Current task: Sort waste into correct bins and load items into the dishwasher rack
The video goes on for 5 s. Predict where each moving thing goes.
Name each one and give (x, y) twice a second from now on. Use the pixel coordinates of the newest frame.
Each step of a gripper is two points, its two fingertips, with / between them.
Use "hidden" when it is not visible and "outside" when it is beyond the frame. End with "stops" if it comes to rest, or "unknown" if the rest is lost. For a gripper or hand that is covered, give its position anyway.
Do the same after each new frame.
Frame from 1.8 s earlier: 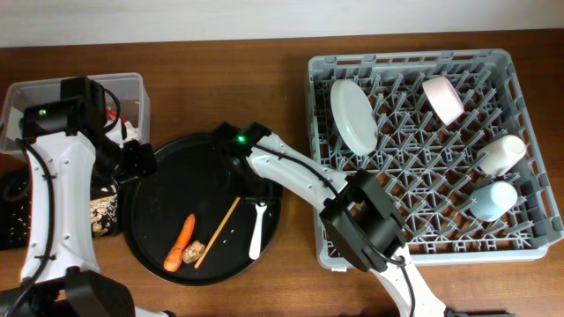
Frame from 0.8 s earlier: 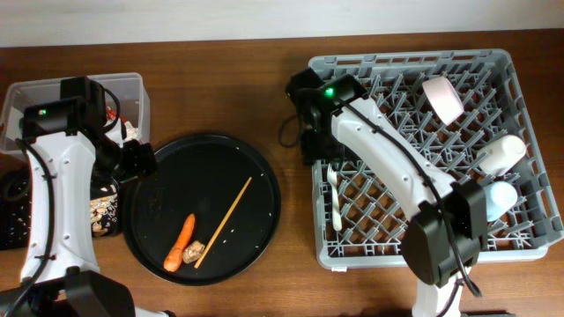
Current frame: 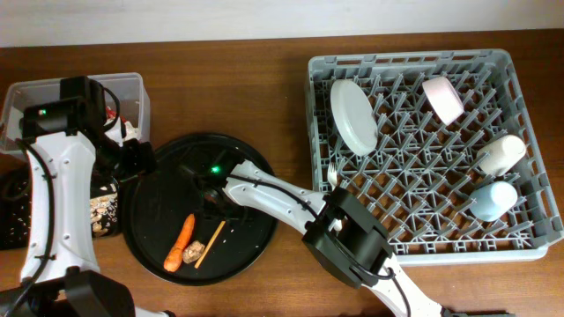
wooden chopstick: (223, 223) (241, 196) (299, 178) (328, 183) (323, 188) stops
orange carrot: (180, 244) (184, 249) (188, 253) (188, 253) (188, 253) (196, 253) (168, 222) (97, 207) (66, 222) (66, 229) (64, 229)
brown food lump: (193, 252) (198, 256) (202, 259) (202, 259) (202, 259) (217, 263) (230, 264) stops
robot's left gripper: (114, 191)/(155, 175) (72, 213)/(111, 181) (83, 210)/(122, 179) (84, 210)/(124, 179) (144, 219)/(187, 202) (182, 258)/(204, 250) (196, 224)/(200, 222) (57, 195)/(61, 190) (56, 223)/(59, 219) (66, 180)/(85, 156) (204, 258)/(243, 252)
robot's right gripper: (217, 216)/(243, 218) (238, 210)/(239, 210) (331, 140)/(331, 140) (324, 170)/(337, 167) (425, 139)/(470, 151) (428, 156)/(471, 170) stops

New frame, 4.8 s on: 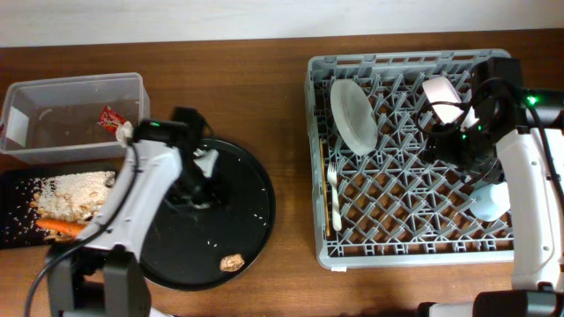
brown food lump: (232, 262) (232, 262) (233, 262) (231, 248) (99, 199) hidden hidden (70, 215) stops
robot's left gripper: (197, 216)/(230, 213) (215, 268)/(252, 256) (221, 264)/(246, 256) (225, 251)/(236, 247) (98, 187)/(106, 179) (69, 218)/(74, 212) (66, 194)/(83, 174) (164, 182)/(211, 180) (133, 223)/(186, 222) stops
robot's right gripper: (428, 159)/(471, 173) (428, 159)/(471, 173) (428, 159)/(471, 173) (428, 159)/(471, 173) (428, 159)/(471, 173) (428, 160)/(471, 173) (426, 157)/(472, 172) (400, 161)/(445, 166) (411, 204)/(461, 204) (404, 206)/(454, 199) (390, 194)/(436, 188)

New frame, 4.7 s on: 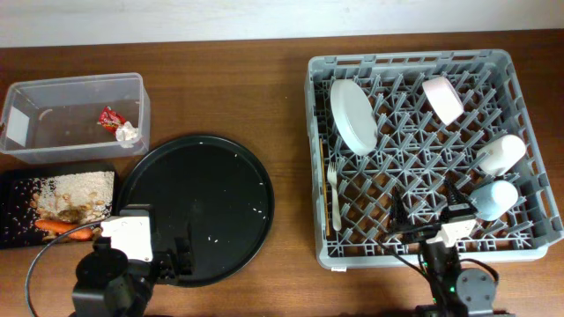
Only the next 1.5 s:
robot's left gripper: (133, 224)/(186, 222) (133, 224)/(187, 222) (142, 216)/(191, 213) (146, 202)/(193, 200)
robot's right gripper: (396, 187)/(444, 179) (390, 194)/(436, 188) stops

